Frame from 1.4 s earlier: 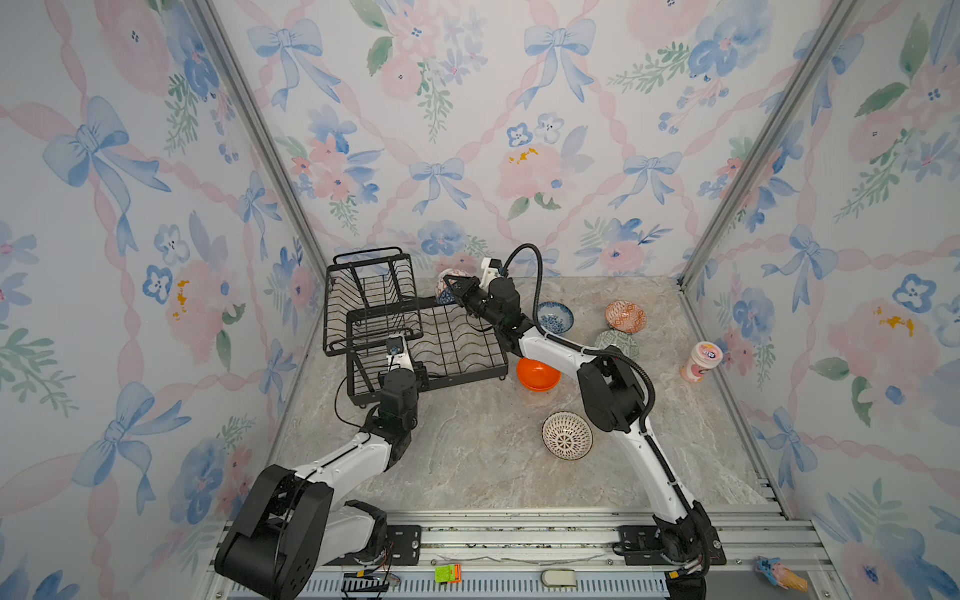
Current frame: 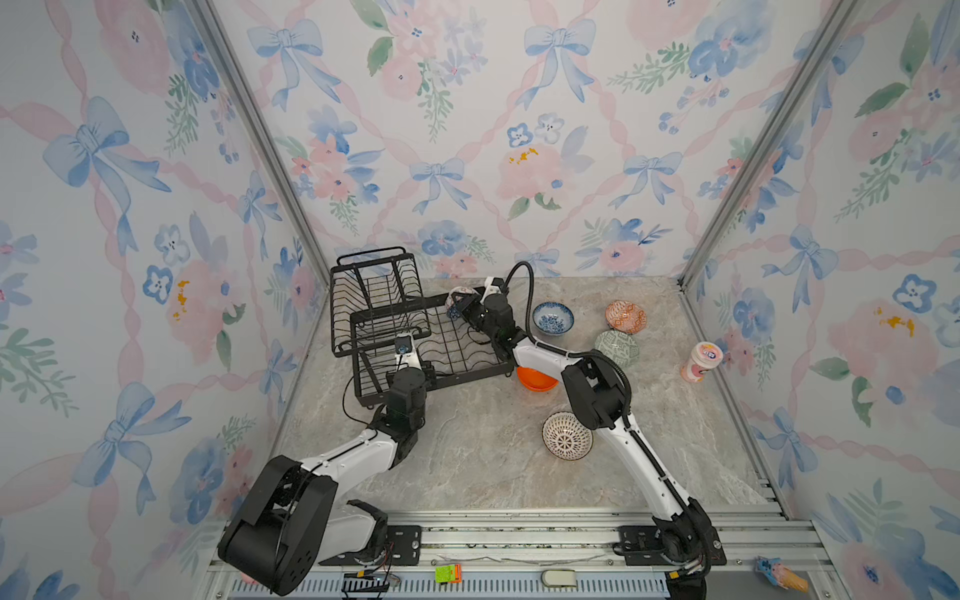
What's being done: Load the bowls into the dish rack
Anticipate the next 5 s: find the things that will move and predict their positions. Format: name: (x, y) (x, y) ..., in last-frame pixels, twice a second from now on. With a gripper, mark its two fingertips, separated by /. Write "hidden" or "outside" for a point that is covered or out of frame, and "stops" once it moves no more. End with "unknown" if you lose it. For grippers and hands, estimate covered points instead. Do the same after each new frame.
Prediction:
robot's left gripper: (414, 353)/(418, 353) (421, 352)/(425, 352) (424, 352)/(428, 352) (423, 352)/(428, 352) (423, 352)/(427, 352) (423, 352)/(429, 352) (421, 356)/(443, 352) (418, 373)/(455, 367) (424, 390)/(462, 386) (425, 398)/(463, 395) (427, 399)/(464, 397)
robot's right gripper: (453, 293)/(454, 294) (464, 296)/(464, 297) (466, 295)/(467, 297) (471, 295)/(473, 299) (471, 294)/(473, 299) (473, 289)/(476, 295) (487, 277)/(494, 290) (499, 294)/(525, 308) (497, 320)/(525, 319) (503, 342)/(520, 340) (512, 336)/(515, 336)

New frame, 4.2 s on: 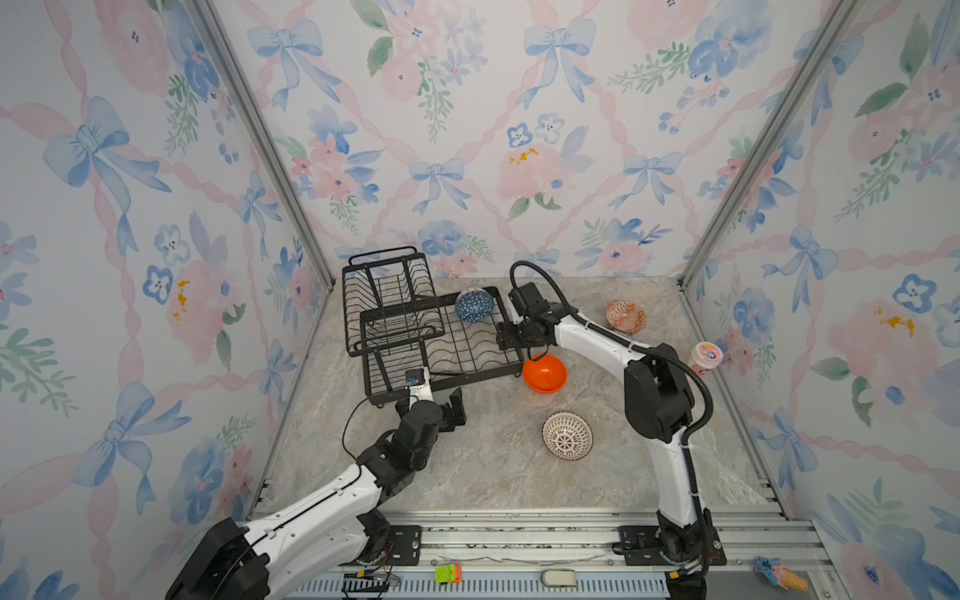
black wire dish rack: (432, 327) (432, 327) (434, 325) (446, 320) (458, 315) stops
dark blue patterned bowl: (474, 304) (474, 304) (475, 304) (490, 304) (504, 303) stops
orange bowl: (545, 374) (545, 374) (545, 374) (554, 376) (564, 379) stops
robot's left gripper: (421, 394)/(459, 390) (426, 401)/(463, 399) (427, 399)/(465, 396) (427, 393)/(465, 391) (427, 392)/(464, 390) (428, 391)/(466, 389) (447, 378)/(483, 377) (488, 360)/(525, 366) (500, 351)/(538, 357) stops
robot's right gripper: (497, 340)/(521, 338) (507, 336)/(516, 335) (514, 337)/(516, 337) (525, 340)/(526, 340) (538, 340)/(539, 340) (538, 337)/(554, 338) (547, 317)/(582, 322) (577, 316)/(608, 328) (567, 314)/(589, 322) (567, 324)/(579, 328) (571, 326)/(575, 328)

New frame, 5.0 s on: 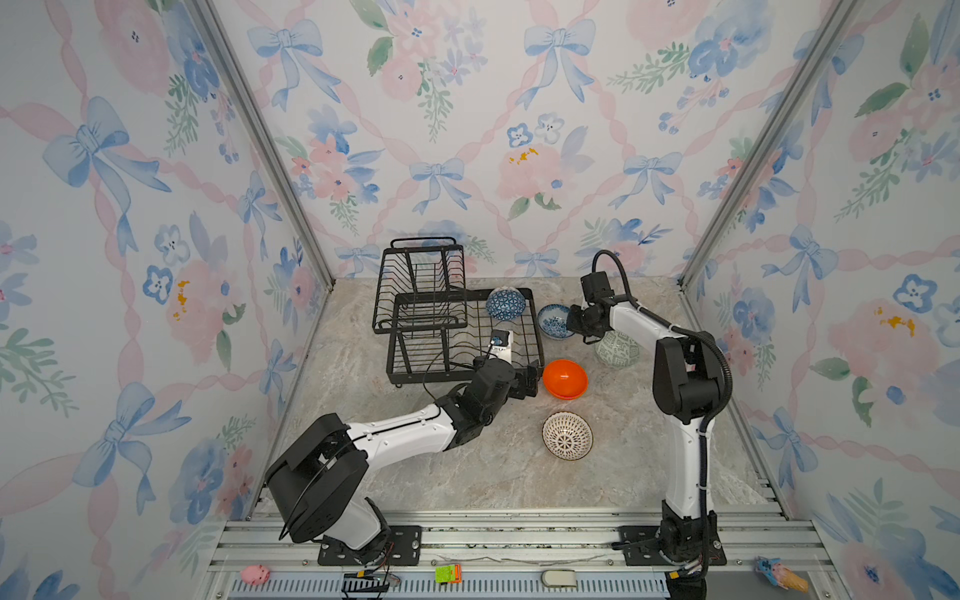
blue and white floral bowl: (558, 321) (566, 312) (560, 307) (559, 305) (558, 304) (550, 306) (549, 309) (543, 298) (532, 271) stops
robot's left gripper: (499, 356)/(537, 362) (504, 349)/(542, 355) (515, 326)/(547, 319) (527, 317)/(548, 309) (533, 318)/(544, 313) (532, 312)/(533, 312) (530, 315)/(532, 315) (523, 301)/(524, 300) (510, 272)/(511, 272) stops
robot's right gripper: (571, 326)/(575, 328) (582, 317)/(584, 317) (579, 308)/(581, 309) (578, 304)/(580, 305) (578, 305)/(580, 306) (570, 307)/(575, 307) (566, 300)/(586, 304) (577, 290)/(612, 301) (590, 263)/(610, 286) (570, 243)/(575, 273) (552, 238)/(549, 263)

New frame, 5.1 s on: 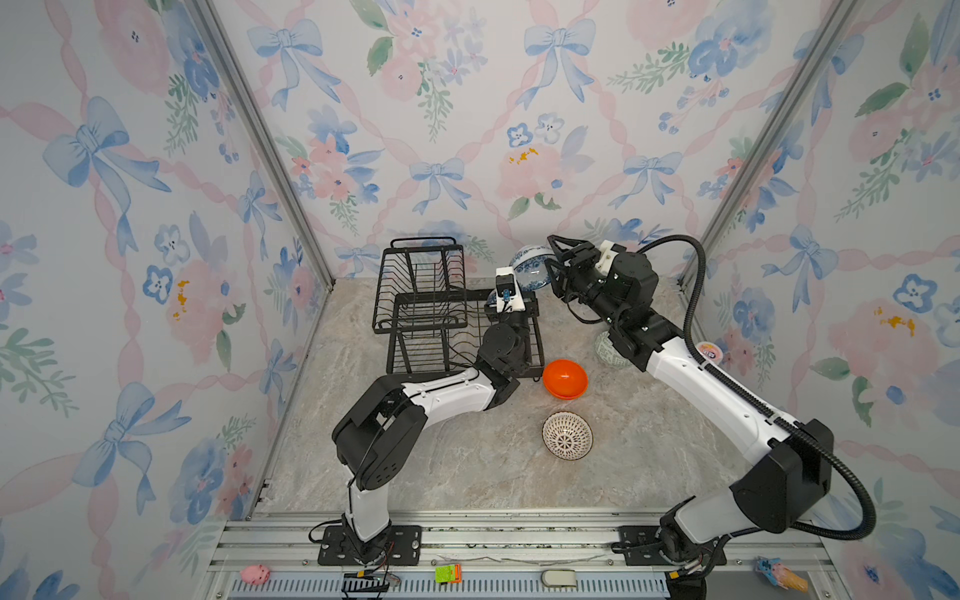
blue and white floral bowl: (534, 268) (530, 270) (537, 268) (545, 265) (538, 284) (506, 307) (492, 309) (482, 310) (475, 310) (467, 310) (463, 310)
robot's left gripper: (510, 268)/(512, 268) (512, 274)/(513, 274) (509, 280)/(530, 279) (492, 295)/(538, 293) (453, 302)/(499, 299) (436, 296)/(481, 297) (441, 302)/(484, 307) (440, 303)/(483, 308) (439, 303)/(480, 308) stops
robot's right gripper: (549, 238)/(546, 260) (540, 246)/(539, 250) (547, 249)/(547, 252) (557, 244)/(557, 247) (546, 264)/(545, 266) (507, 295)/(507, 297) (486, 299)/(486, 301) (472, 300)/(472, 301) (461, 295)/(461, 297) (453, 296)/(453, 298) (450, 294)/(450, 295)

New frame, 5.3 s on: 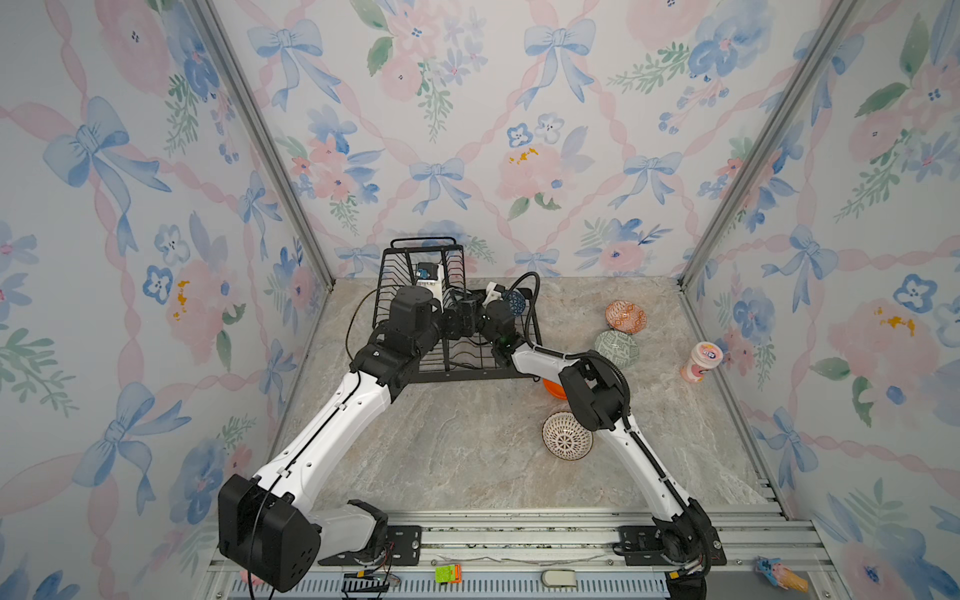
robot's left gripper: (434, 302)/(474, 304) (434, 302)/(473, 304) (432, 302)/(472, 303) (432, 302)/(471, 303) (432, 302)/(471, 303) (432, 302)/(471, 303) (432, 302)/(471, 303) (431, 302)/(471, 303) (427, 305)/(467, 305) (427, 310)/(468, 311) (449, 329)/(491, 334)
robot's right gripper: (449, 291)/(450, 293) (452, 290)/(452, 291) (455, 292)/(455, 293) (460, 294)/(460, 296) (458, 296)/(458, 301) (459, 298)/(460, 305) (461, 298)/(463, 306) (466, 294)/(469, 305) (484, 294)/(488, 309) (499, 280)/(509, 302) (512, 301)/(537, 316)

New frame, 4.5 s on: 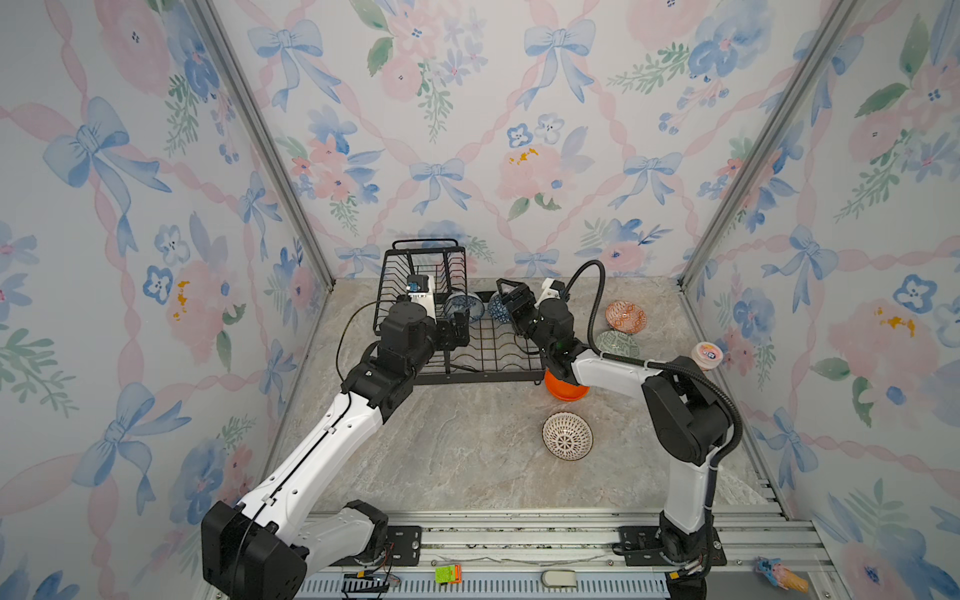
orange bowl: (566, 381) (566, 381) (566, 381) (566, 381) (566, 381) (566, 382) (569, 379) (577, 364) (573, 361) (567, 362) (560, 364)
robot's left gripper: (427, 310)/(468, 311) (449, 329)/(491, 334) (478, 351)/(520, 359) (513, 374)/(553, 386) (524, 382)/(563, 391) (525, 383)/(564, 391) (523, 380)/(561, 386) (529, 375)/(564, 376) (537, 370)/(562, 369) (542, 369)/(558, 368) (541, 365)/(547, 365)
robot's right gripper: (499, 280)/(509, 302) (512, 301)/(537, 316) (551, 330)/(583, 340) (573, 369)/(605, 376) (580, 381)/(598, 387) (580, 389)/(590, 393) (586, 386)/(588, 387) (594, 367)/(597, 368) (591, 360)/(593, 361) (581, 361)/(583, 362) (575, 363)/(578, 363)

